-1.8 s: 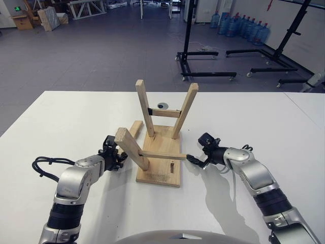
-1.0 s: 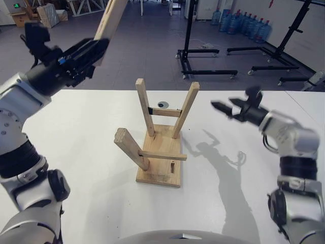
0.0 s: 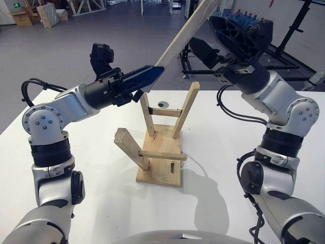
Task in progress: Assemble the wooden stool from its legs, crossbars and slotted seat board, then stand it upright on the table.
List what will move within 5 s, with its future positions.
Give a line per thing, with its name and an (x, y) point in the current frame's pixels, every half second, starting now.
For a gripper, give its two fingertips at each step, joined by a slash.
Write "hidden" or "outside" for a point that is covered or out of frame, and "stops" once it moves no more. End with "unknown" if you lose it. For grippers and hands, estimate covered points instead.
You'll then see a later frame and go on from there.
wooden stool leg: (179, 43) (186, 45) (193, 47) (205, 66) (220, 96) (225, 121) (223, 135) (218, 142) (210, 151) (203, 153) (199, 155)
left gripper: (153, 66)/(164, 68) (156, 71)/(166, 74) (158, 77)/(169, 80) (128, 67)/(138, 69) (76, 48)/(84, 48) (68, 72)/(74, 71) (73, 89)/(78, 88) (79, 94)/(83, 93) (87, 95)/(92, 94) (89, 96)/(93, 95) (93, 95)/(97, 95)
right gripper: (209, 18)/(190, 39) (205, 13)/(190, 32) (202, 9)/(190, 24) (204, 34)/(200, 42) (212, 79)/(215, 76) (217, 107)/(219, 101) (216, 124)/(217, 116) (211, 136)/(212, 124) (201, 147)/(202, 134) (192, 150)/(194, 136) (186, 156)/(188, 140)

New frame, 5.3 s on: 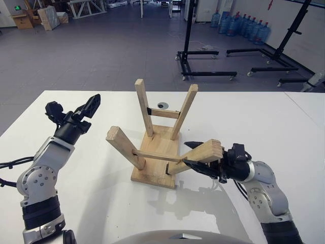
wooden stool frame: (154, 140) (151, 139) (148, 139) (143, 139) (137, 138) (132, 137) (128, 137) (123, 136) (122, 136) (119, 139) (117, 141)
wooden stool leg: (197, 157) (191, 154) (186, 152) (180, 152) (172, 152) (166, 150) (161, 149) (156, 148) (154, 148) (155, 152) (154, 154)
right gripper: (182, 160)/(184, 143) (177, 157)/(179, 140) (172, 153)/(175, 138) (166, 154)/(169, 139) (158, 154)/(161, 139) (151, 151)/(154, 136) (146, 151)/(150, 136) (142, 149)/(146, 135) (139, 149)/(143, 135) (139, 155)/(143, 140) (139, 159)/(142, 143)

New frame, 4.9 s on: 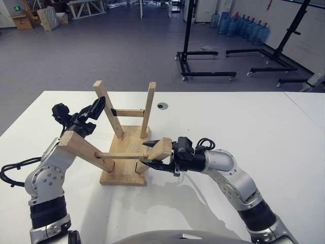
wooden stool frame: (117, 141) (117, 141) (119, 140) (118, 140) (116, 139) (114, 139) (117, 134) (122, 127) (130, 126) (139, 127) (138, 119)
wooden stool leg: (155, 155) (154, 151) (154, 149) (153, 149) (150, 149) (147, 149) (147, 144) (148, 135) (155, 135) (164, 138) (155, 129)
left gripper: (100, 98)/(105, 97) (99, 98)/(104, 97) (101, 98)/(105, 97) (93, 83)/(103, 81) (78, 57)/(97, 53) (63, 32)/(91, 26) (58, 21)/(92, 18) (61, 20)/(97, 22) (63, 54)/(94, 54) (66, 97)/(87, 93) (57, 14)/(95, 24)
right gripper: (140, 160)/(142, 143) (139, 155)/(141, 140) (140, 152)/(144, 137) (139, 151)/(143, 137) (135, 152)/(139, 137) (132, 152)/(136, 137) (132, 146)/(136, 132) (134, 134)/(139, 123) (142, 136)/(146, 124) (151, 141)/(154, 128) (142, 130)/(147, 119)

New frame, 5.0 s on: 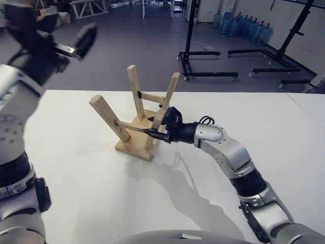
wooden stool frame: (138, 119) (137, 115) (136, 115) (138, 117) (141, 119) (142, 121) (140, 123) (139, 125) (139, 126) (144, 130) (147, 129)
wooden stool leg: (155, 129) (148, 126) (147, 127) (150, 128) (156, 130) (160, 131) (160, 133) (159, 135) (159, 137) (159, 145) (155, 143)
left gripper: (57, 14)/(95, 24) (110, 67)/(133, 87) (120, 84)/(137, 107) (103, 91)/(123, 107) (74, 90)/(101, 99) (54, 92)/(85, 96) (67, 104)/(95, 109) (80, 116)/(106, 122) (82, 119)/(106, 125) (78, 115)/(103, 122) (105, 100)/(122, 111)
right gripper: (142, 130)/(147, 119) (137, 125)/(143, 115) (135, 125)/(142, 115) (138, 127)/(144, 116) (144, 130)/(148, 119) (148, 133)/(152, 121) (147, 135)/(151, 123) (146, 136)/(150, 125) (149, 143)/(152, 130) (161, 163)/(165, 145) (169, 135)/(173, 114)

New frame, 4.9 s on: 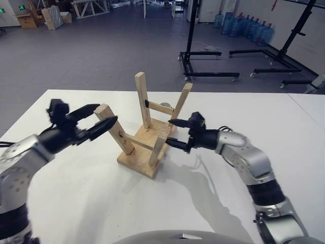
wooden stool frame: (145, 130) (156, 122) (160, 120) (162, 121) (162, 121) (162, 121) (164, 129) (159, 144) (164, 151) stops
wooden stool leg: (160, 145) (138, 135) (132, 131) (133, 130) (134, 130) (134, 130) (132, 123) (131, 126) (133, 133) stops
left gripper: (100, 105)/(117, 117) (124, 81)/(139, 87) (121, 42)/(137, 50) (115, 90)/(123, 107) (127, 111)/(140, 129) (130, 117)/(143, 128) (129, 107)/(137, 111) (132, 104)/(136, 103) (124, 104)/(129, 94) (105, 161)/(114, 173) (115, 170)/(128, 193)
right gripper: (164, 139)/(169, 121) (191, 117)/(191, 87) (197, 90)/(200, 69) (210, 108)/(211, 92) (196, 120)/(197, 105) (190, 123)/(192, 112) (193, 109)/(198, 105) (185, 105)/(188, 107) (196, 89)/(194, 101) (214, 163)/(214, 151) (199, 185)/(204, 161)

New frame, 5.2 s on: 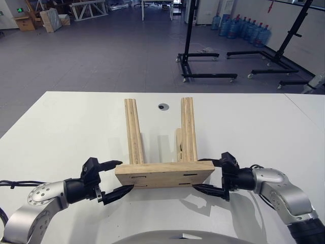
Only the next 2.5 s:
wooden stool frame: (163, 150) (163, 150) (167, 136) (161, 105) (159, 107) (160, 104)
wooden stool leg: (133, 132) (133, 133) (139, 113) (135, 104) (140, 100) (140, 96)
left gripper: (122, 162)/(134, 186) (126, 174)/(135, 191) (130, 145)/(136, 154) (128, 108)/(131, 104) (128, 92)/(130, 85) (134, 88)/(137, 81)
right gripper: (192, 186)/(197, 161) (190, 180)/(200, 166) (197, 152)/(204, 145) (191, 94)/(195, 99) (187, 87)/(190, 93) (186, 80)/(189, 86)

